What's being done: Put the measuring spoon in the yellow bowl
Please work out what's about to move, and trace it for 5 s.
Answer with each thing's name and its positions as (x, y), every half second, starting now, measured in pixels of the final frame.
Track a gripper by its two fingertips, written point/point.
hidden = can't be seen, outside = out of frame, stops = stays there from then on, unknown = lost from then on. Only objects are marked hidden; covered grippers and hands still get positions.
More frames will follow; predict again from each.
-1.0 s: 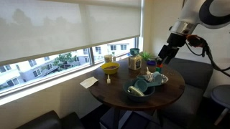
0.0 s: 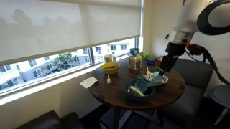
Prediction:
teal measuring spoon: (146, 85) (146, 85) (146, 85) (146, 85) (146, 85) (145, 81) (139, 64) (133, 61) (116, 57) (114, 58) (114, 62)
dark blue bowl: (139, 90) (139, 90) (139, 90) (139, 90) (139, 90) (139, 86) (137, 84) stops
white and green scrub brush: (136, 91) (136, 91) (136, 91) (136, 91) (136, 91) (135, 85) (137, 83) stops
gripper: (167, 72)/(161, 75) (166, 82)/(160, 87) (162, 84)/(158, 86) (159, 82)/(157, 84) (160, 82)/(156, 84) (157, 82)/(156, 82) (150, 65)/(150, 65) (143, 62)/(142, 62) (120, 59)/(119, 58) (116, 60)/(116, 59) (115, 62)/(114, 62)

